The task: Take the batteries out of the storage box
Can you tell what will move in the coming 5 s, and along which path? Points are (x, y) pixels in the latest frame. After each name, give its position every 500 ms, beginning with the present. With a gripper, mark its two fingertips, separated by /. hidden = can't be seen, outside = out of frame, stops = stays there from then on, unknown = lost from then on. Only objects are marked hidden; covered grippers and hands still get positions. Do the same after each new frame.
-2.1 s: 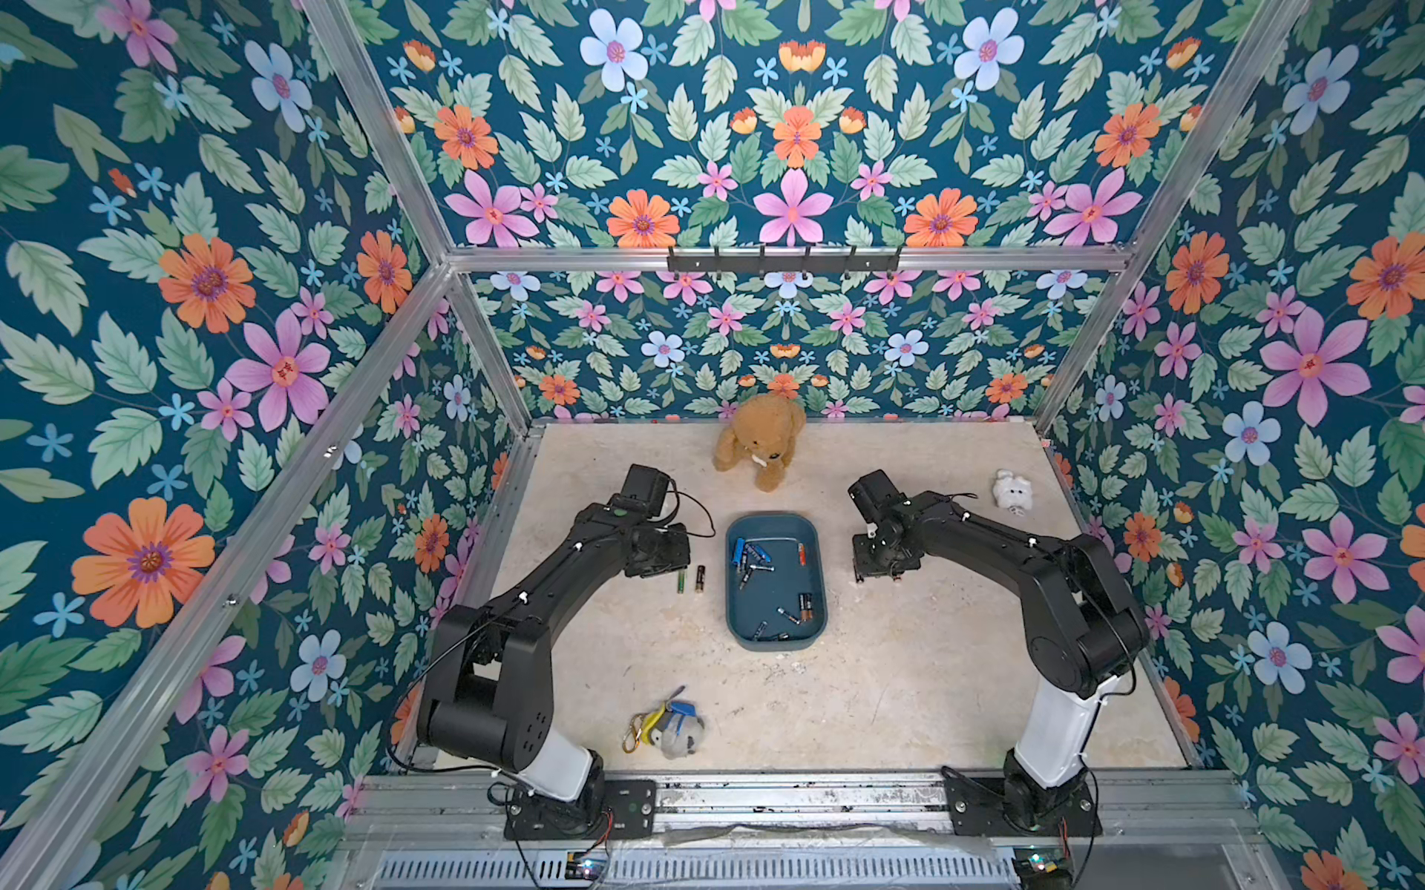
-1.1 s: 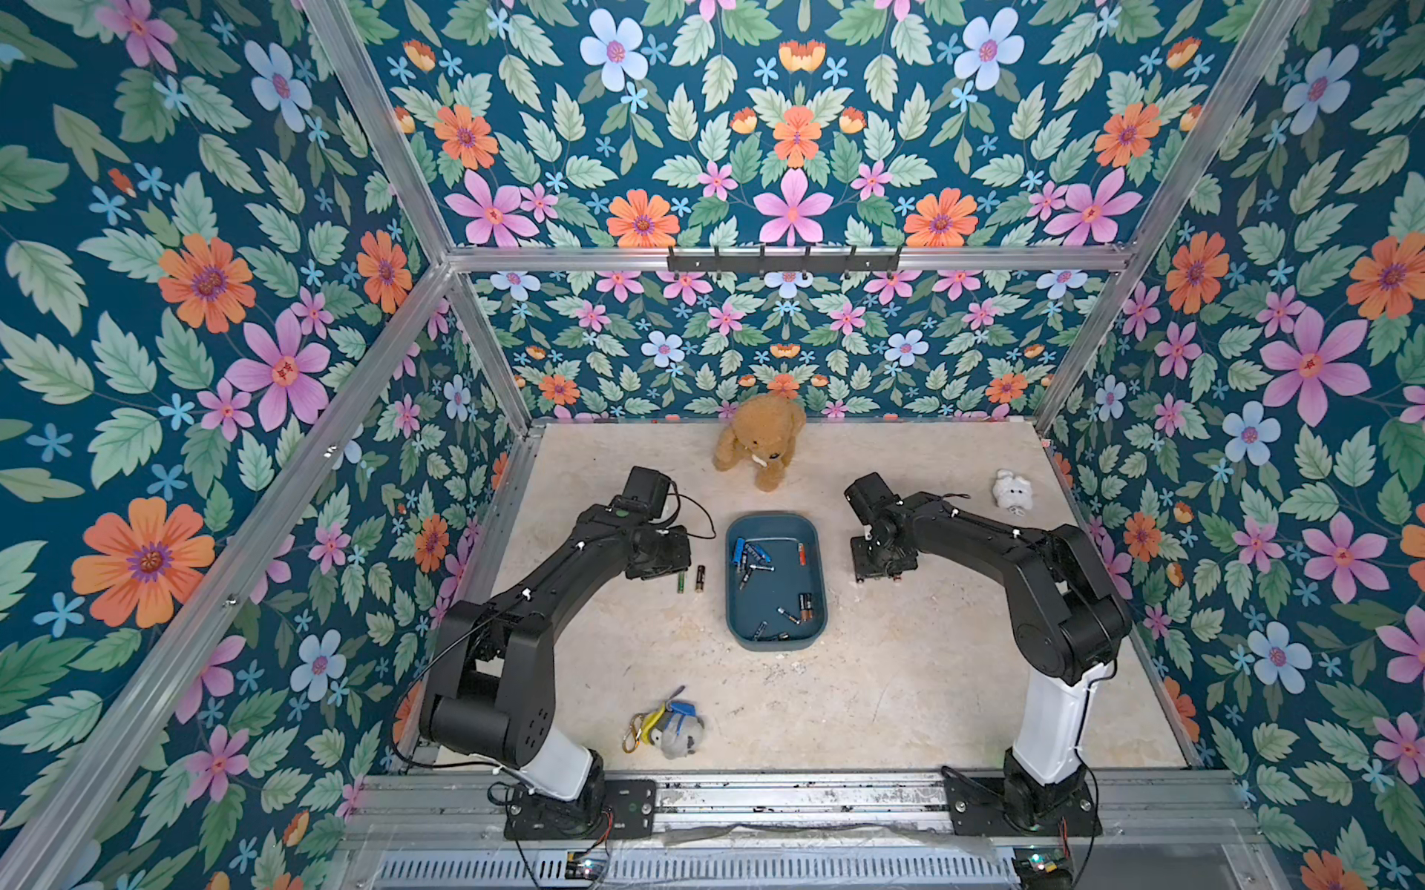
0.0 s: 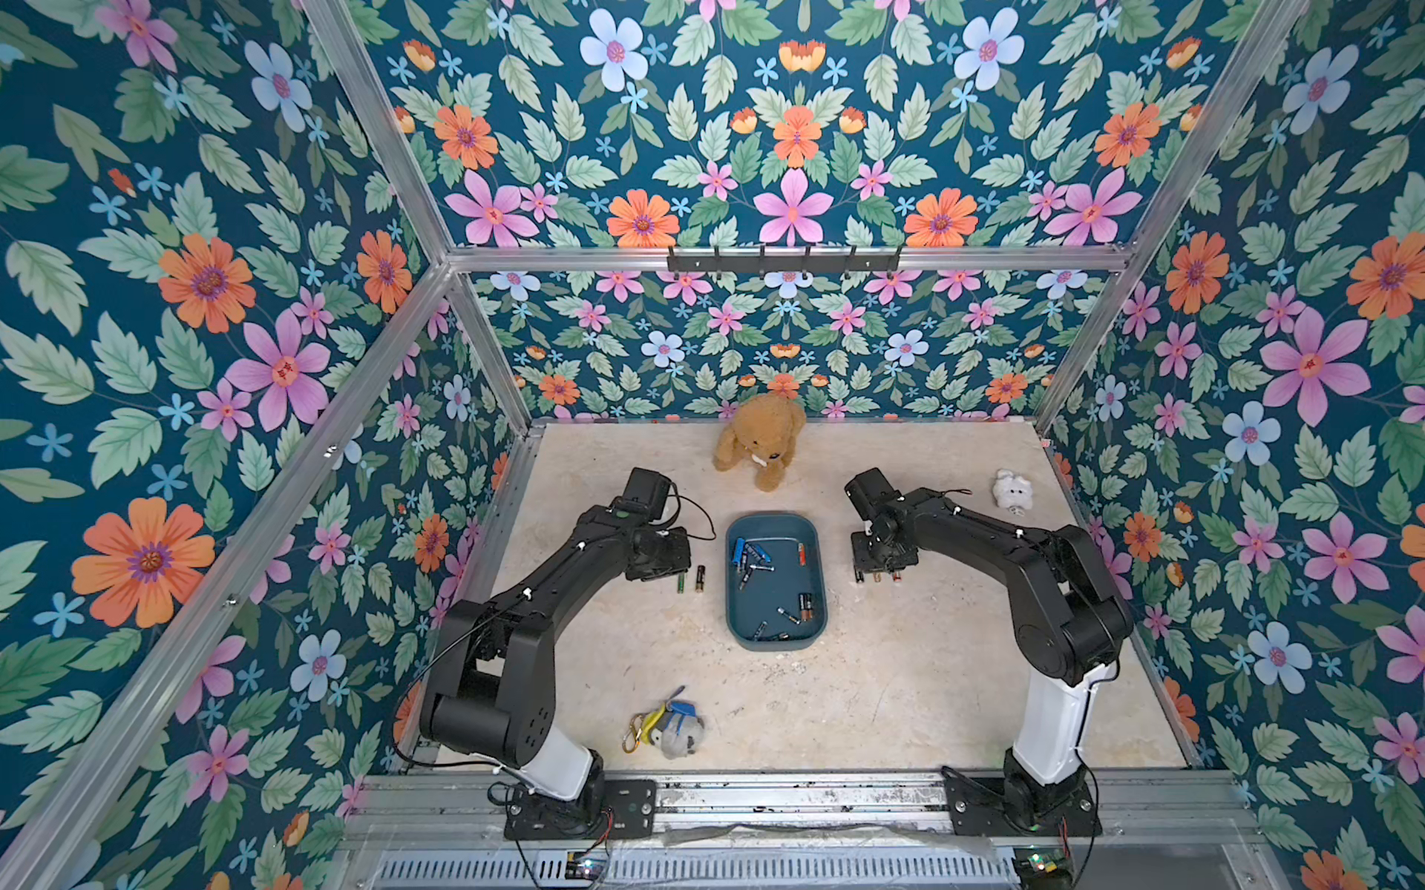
black battery: (799, 607) (799, 607) (799, 608) (798, 608) (799, 597) (775, 576) (737, 561) (766, 570) (784, 577) (795, 581) (795, 581)
left gripper: (672, 572)/(686, 570) (696, 558)/(713, 555) (712, 561)/(732, 559) (722, 570)/(737, 567) (726, 560)/(737, 558) (728, 556)/(737, 554) (715, 552)/(724, 550) (728, 554)/(741, 552) (728, 535)/(746, 531) (721, 528)/(741, 524) (704, 532)/(724, 527)
right gripper: (866, 570)/(882, 570) (869, 549)/(885, 549) (880, 546)/(896, 546) (892, 553)/(907, 554) (893, 538)/(908, 540) (882, 523)/(897, 525) (848, 525)/(864, 525) (839, 538)/(855, 538) (827, 536)/(842, 536) (803, 538)/(818, 538) (782, 553)/(797, 553)

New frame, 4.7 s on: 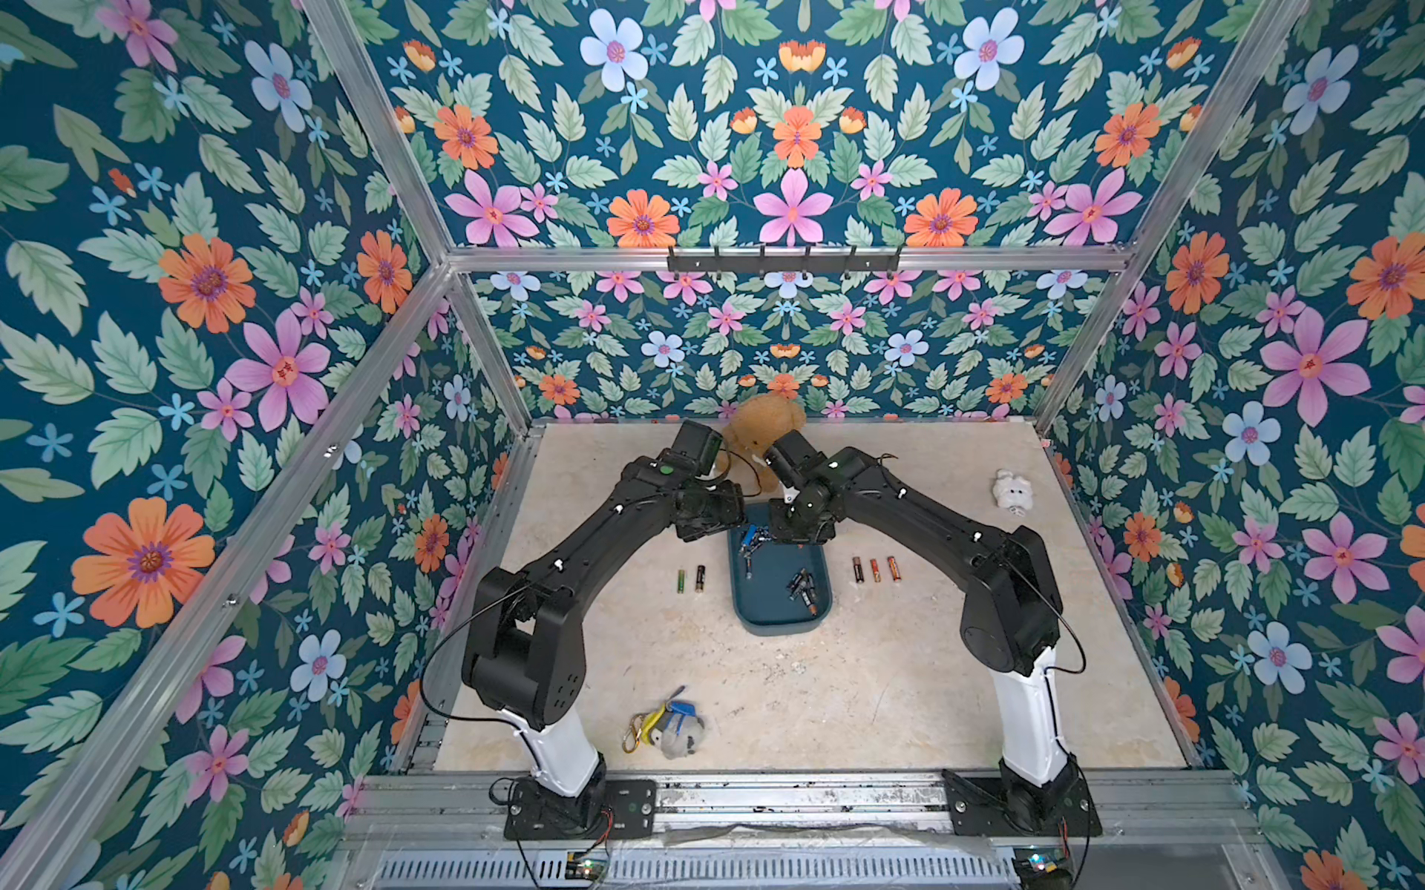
right gripper: (786, 543)/(802, 543) (779, 560)/(794, 560) (784, 572)/(800, 570) (789, 577)/(804, 575) (790, 579)/(804, 577) (791, 581)/(803, 579) (792, 583)/(801, 580) (791, 575)/(800, 573) (805, 550)/(814, 550) (857, 548)/(866, 548) (901, 563)/(910, 563)

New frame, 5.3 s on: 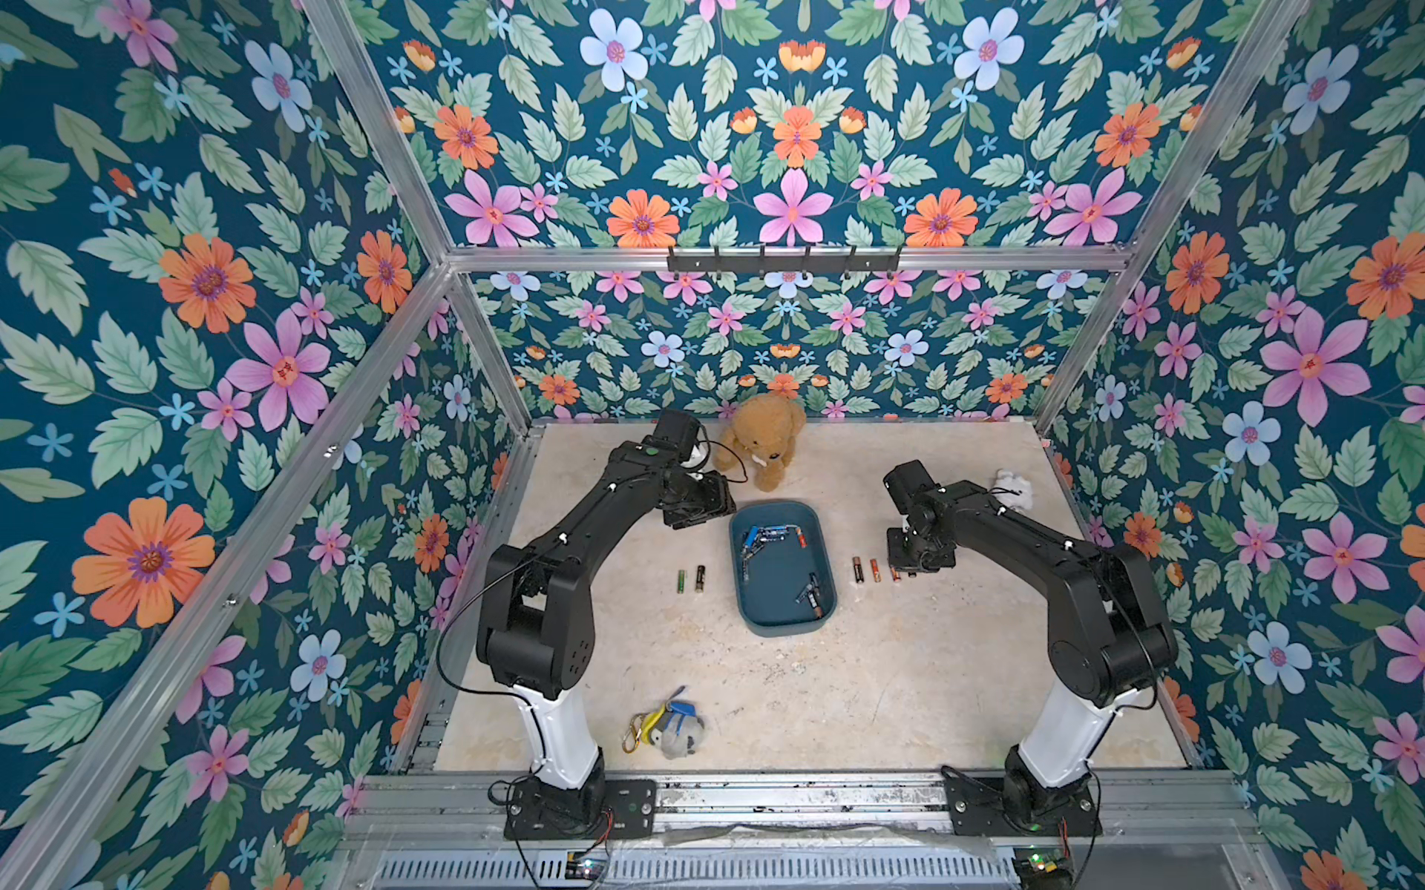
left gripper: (706, 521)/(726, 516) (706, 521)/(726, 516) (706, 521)/(726, 516) (706, 521)/(726, 516) (706, 521)/(726, 516) (706, 521)/(726, 516) (706, 521)/(726, 516) (717, 521)/(737, 519) (731, 522)/(751, 522) (740, 531)/(758, 531) (743, 540)/(759, 542)

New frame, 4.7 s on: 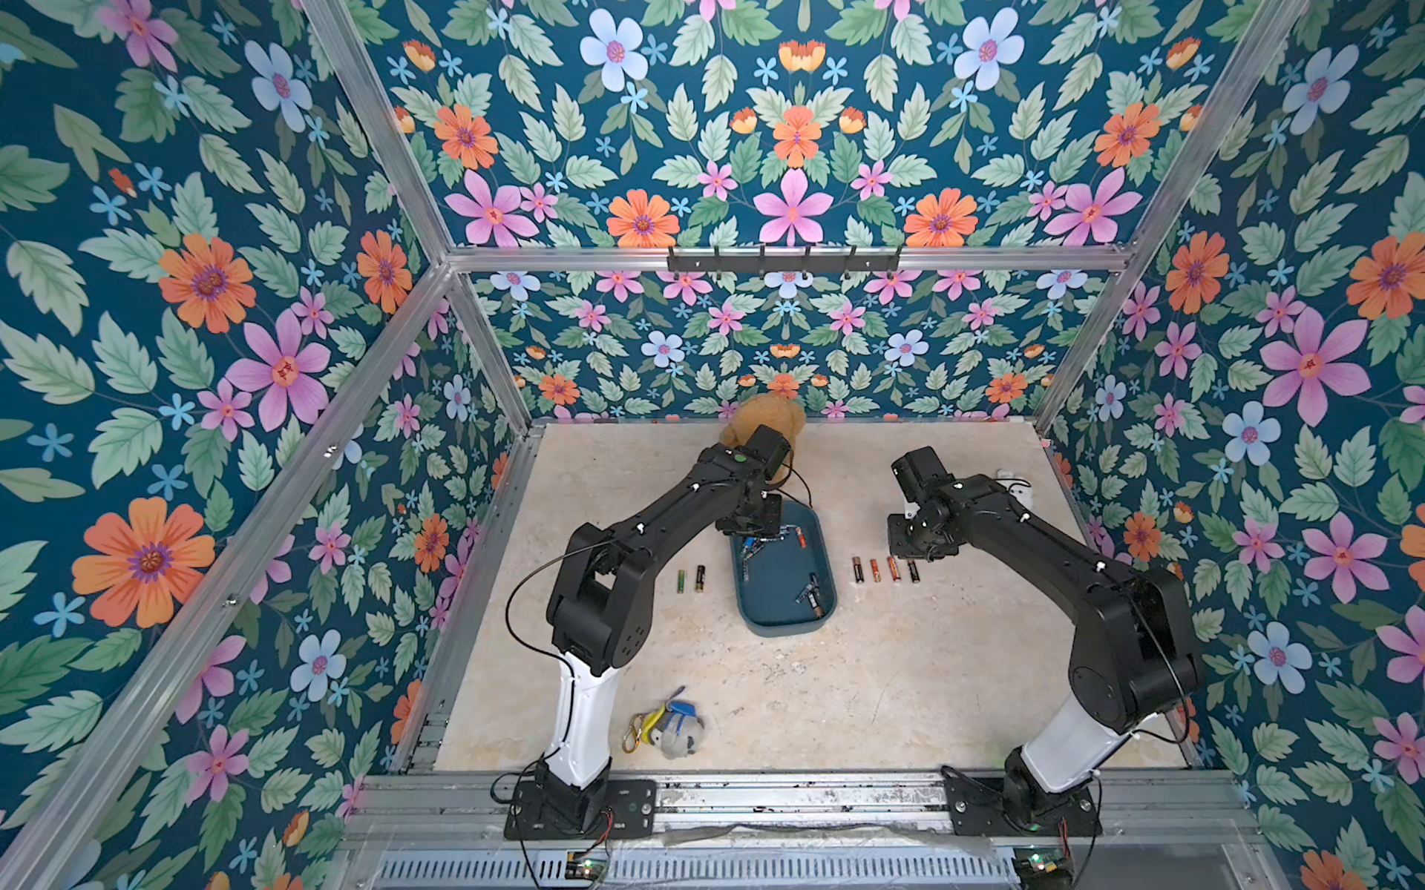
left gripper: (741, 536)/(759, 536) (744, 543)/(759, 545) (746, 545)/(762, 547) (746, 547)/(759, 550) (746, 543)/(762, 545) (744, 548)/(760, 550) (750, 554)/(766, 557) (757, 560)/(772, 562) (757, 564)/(769, 566) (757, 567)/(766, 567) (762, 550)/(770, 550)

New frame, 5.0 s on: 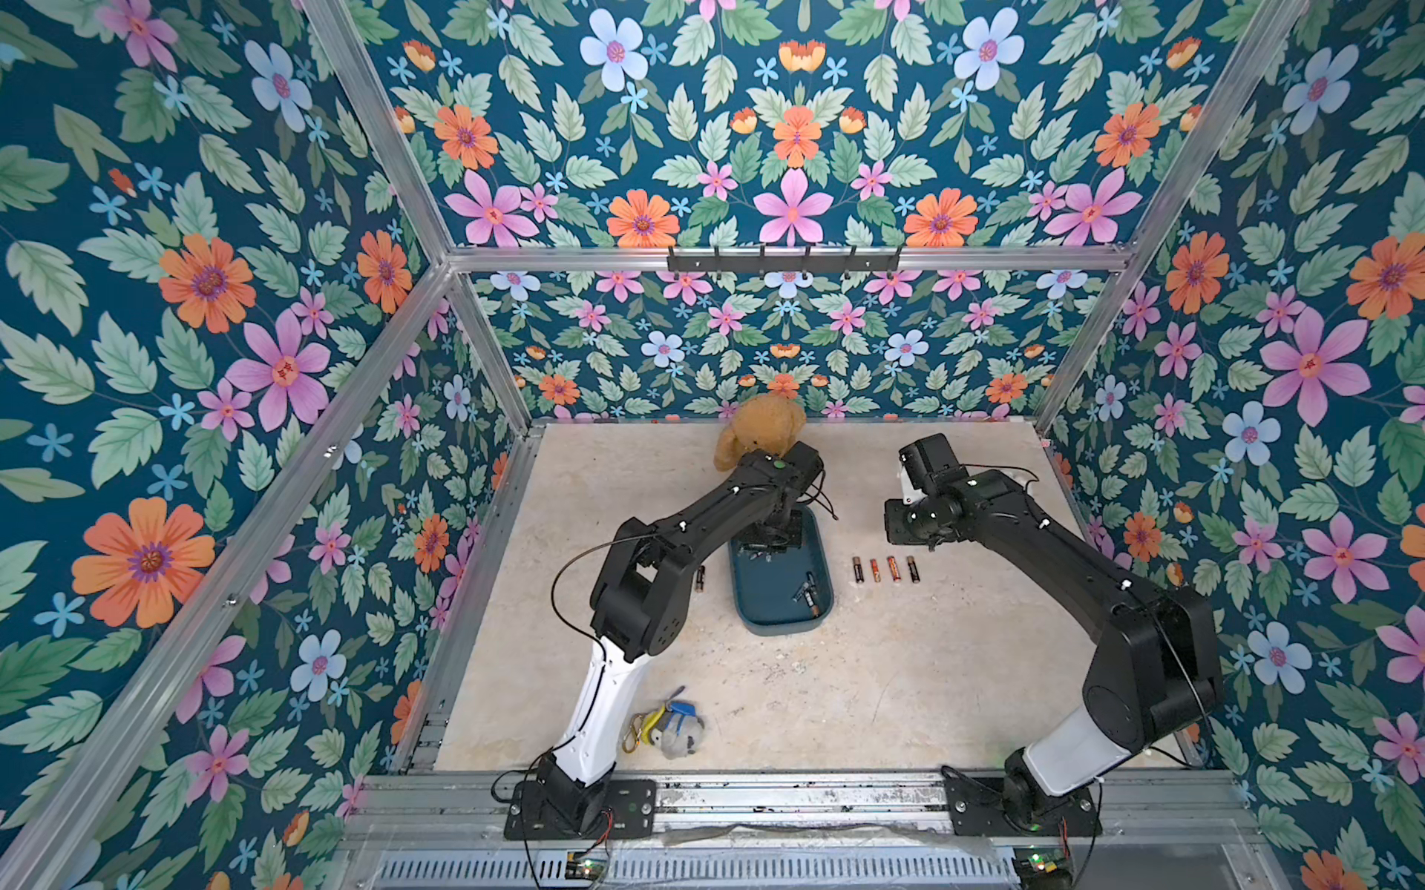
dark grey battery: hidden hidden (688, 547) (664, 566) (660, 573) stops
left gripper: (762, 550)/(770, 550) (747, 533)/(756, 533) (696, 542)/(704, 542) (660, 565)/(669, 565) (656, 573)/(664, 573) (659, 577)/(668, 577) (659, 579)/(670, 579) (659, 581)/(670, 581) (659, 576)/(672, 576) (663, 553)/(677, 553) (691, 517)/(706, 518)

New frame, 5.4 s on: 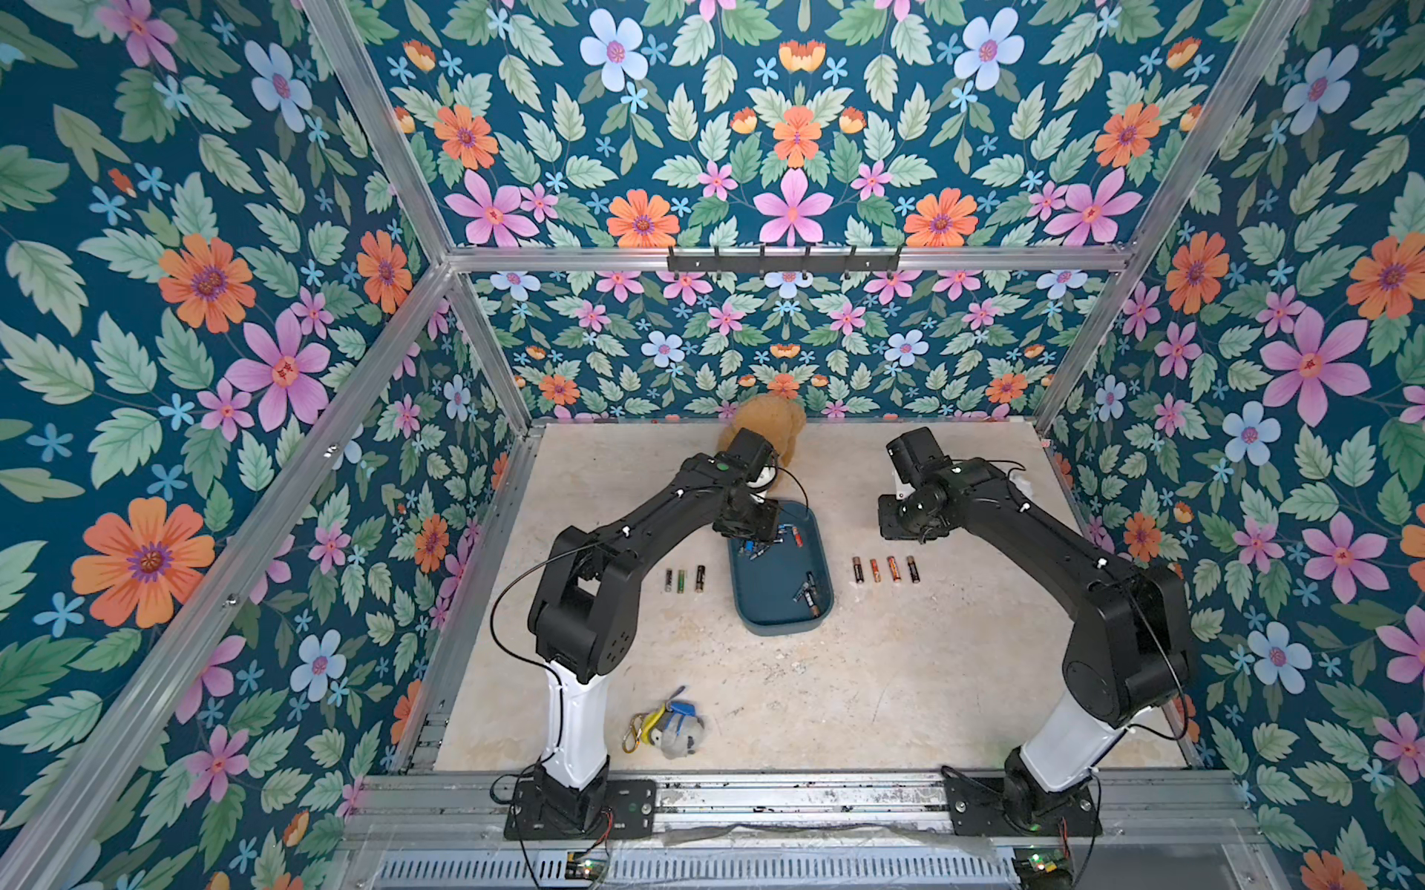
left gripper: (737, 538)/(753, 543) (740, 546)/(756, 551) (744, 554)/(759, 558) (746, 558)/(759, 563) (753, 558)/(762, 561) (753, 554)/(762, 556) (746, 545)/(755, 545) (670, 538)/(679, 538) (632, 574)/(641, 574) stops

